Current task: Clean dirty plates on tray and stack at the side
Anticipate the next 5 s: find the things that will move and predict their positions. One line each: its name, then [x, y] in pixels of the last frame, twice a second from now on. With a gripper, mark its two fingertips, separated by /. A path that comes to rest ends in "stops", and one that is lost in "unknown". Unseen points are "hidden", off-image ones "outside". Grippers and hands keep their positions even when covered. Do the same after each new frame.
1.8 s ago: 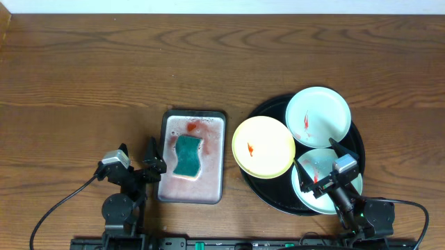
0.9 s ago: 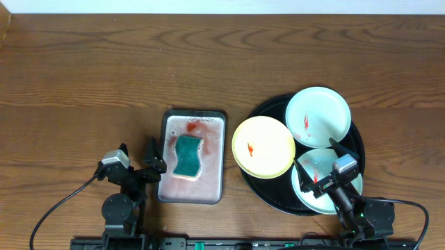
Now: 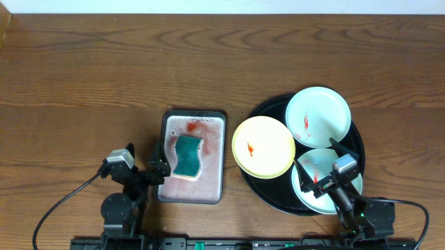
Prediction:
green sponge: [187, 157] [187, 157] [187, 157] [187, 157] [187, 157] [187, 159] [188, 161] [191, 162] [193, 160] [205, 147] [222, 135]
yellow plate: [264, 147] [264, 147] [264, 147] [264, 147] [264, 147] [264, 147] [264, 147] [264, 147] [264, 147] [268, 146] [272, 144]
pale green plate: [318, 117] [318, 117] [318, 117] [318, 117] [318, 117] [318, 117] [318, 117] [318, 117] [318, 117] [324, 117] [329, 117]
robot's left gripper: [132, 143]/[159, 140] [133, 128]/[163, 122] [156, 142]/[182, 133] [167, 151]/[194, 150] [179, 153]/[197, 152] [186, 156]/[192, 155] [185, 152]/[194, 152] [189, 155]/[201, 155] [193, 157]/[195, 157] [199, 136]/[201, 136] [219, 132]/[220, 132]
robot's right gripper: [295, 158]/[328, 140] [301, 137]/[335, 120] [287, 109]/[315, 100] [287, 134]/[318, 128] [287, 136]/[319, 131] [288, 136]/[318, 132] [294, 145]/[314, 146] [290, 145]/[306, 145] [292, 145]/[300, 145] [290, 146]/[290, 146] [303, 145]/[303, 145]

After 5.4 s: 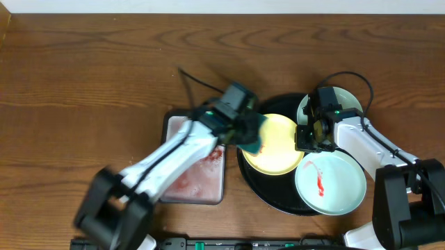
green sponge: [252, 134] [274, 145] [255, 138] [281, 142] [280, 147] [254, 135] [282, 137] [272, 148] [245, 140] [219, 137] [185, 146]
pale green plate: [331, 182] [331, 182] [323, 185] [323, 187] [326, 186] [318, 187] [319, 190] [330, 185] stops
pale green plate: [330, 117] [330, 117] [330, 121] [336, 125] [334, 122] [330, 124] [338, 128] [326, 119] stops
robot's left gripper: [253, 132]/[254, 132] [273, 146]/[275, 146] [251, 135]/[252, 135] [283, 141]/[284, 141] [280, 147]/[281, 147] [248, 134]/[250, 134] [282, 138]/[283, 138] [270, 151]/[272, 151] [241, 140]/[242, 140] [216, 123]/[217, 123] [176, 142]/[183, 140]

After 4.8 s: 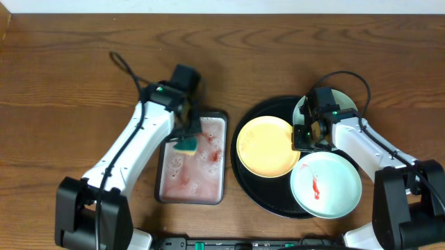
green sponge: [186, 141] [182, 153] stops
yellow plate: [268, 147] [280, 137] [286, 135] [280, 130] [281, 127] [283, 127] [284, 127] [286, 127] [288, 128] [290, 129] [292, 133]
robot's left gripper: [184, 133]/[186, 133] [170, 143]/[192, 138] stops
robot's right gripper: [299, 144]/[299, 144] [309, 131]/[309, 131] [313, 125]/[313, 125] [296, 123]/[296, 123] stops

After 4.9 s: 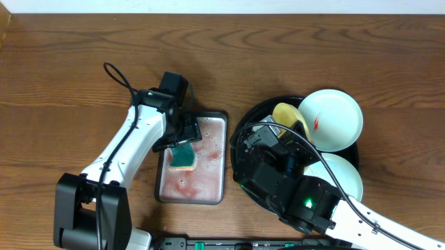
yellow plate: [291, 131] [296, 144] [291, 151] [287, 153] [288, 150] [289, 140] [275, 138] [278, 135] [275, 139] [334, 129] [388, 132]
robot's right gripper: [298, 124]/[298, 124] [301, 125]/[301, 125] [315, 135]/[336, 133] [314, 148]/[326, 151] [317, 156]/[317, 156] [334, 143]/[334, 143] [301, 134]/[301, 134] [295, 134]/[295, 134] [291, 134]/[291, 134] [362, 131]/[362, 131] [426, 158]/[426, 158]

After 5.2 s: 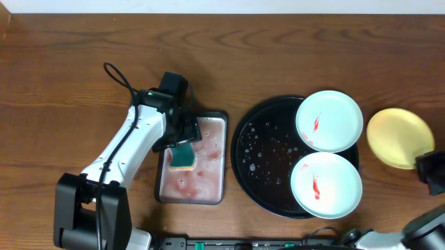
yellow plate: [400, 138] [389, 138] stops
pale green plate: [327, 185] [327, 185] [327, 185] [323, 181] [311, 164] [284, 163] stops
pale green plate: [330, 122] [330, 122] [330, 122] [330, 115] [330, 92] [330, 87] stops
robot's left gripper: [168, 144]/[195, 137] [168, 144]/[195, 137] [168, 144]/[195, 137] [168, 144]/[195, 137] [168, 144]/[195, 137] [168, 144]/[195, 137] [168, 144]/[195, 137] [174, 153]/[193, 147] [184, 162]/[186, 162] [178, 153]/[192, 149] [181, 153]/[189, 151]
robot's right gripper: [418, 165]/[418, 165] [413, 132]/[421, 151] [371, 162]/[384, 172] [356, 179]/[364, 185] [344, 172]/[344, 172] [317, 162]/[318, 162] [313, 144]/[323, 145] [306, 143]/[317, 142] stops

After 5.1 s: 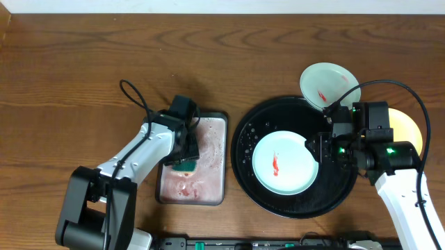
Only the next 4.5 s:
green sponge: [184, 159] [185, 159] [192, 157] [226, 144] [253, 151] [280, 158] [264, 158] [288, 154] [275, 153] [263, 152]
pale green plate: [285, 163] [285, 163] [285, 163] [285, 163] [283, 163] [282, 162] [279, 161] [279, 160] [278, 158] [277, 157]
robot's left gripper: [177, 158]/[192, 155] [188, 153]/[189, 153] [185, 152]/[187, 152] [230, 146]/[232, 146] [269, 153]/[270, 153] [279, 161]/[281, 161] [252, 156]/[254, 156] [289, 159]/[291, 159] [267, 165]/[269, 165] [252, 151]/[254, 151]
robot's right gripper: [306, 143]/[316, 143] [306, 144]/[316, 143] [313, 147]/[326, 148] [309, 161]/[317, 162] [311, 160]/[311, 160] [311, 160]/[311, 160] [308, 161]/[308, 161] stops

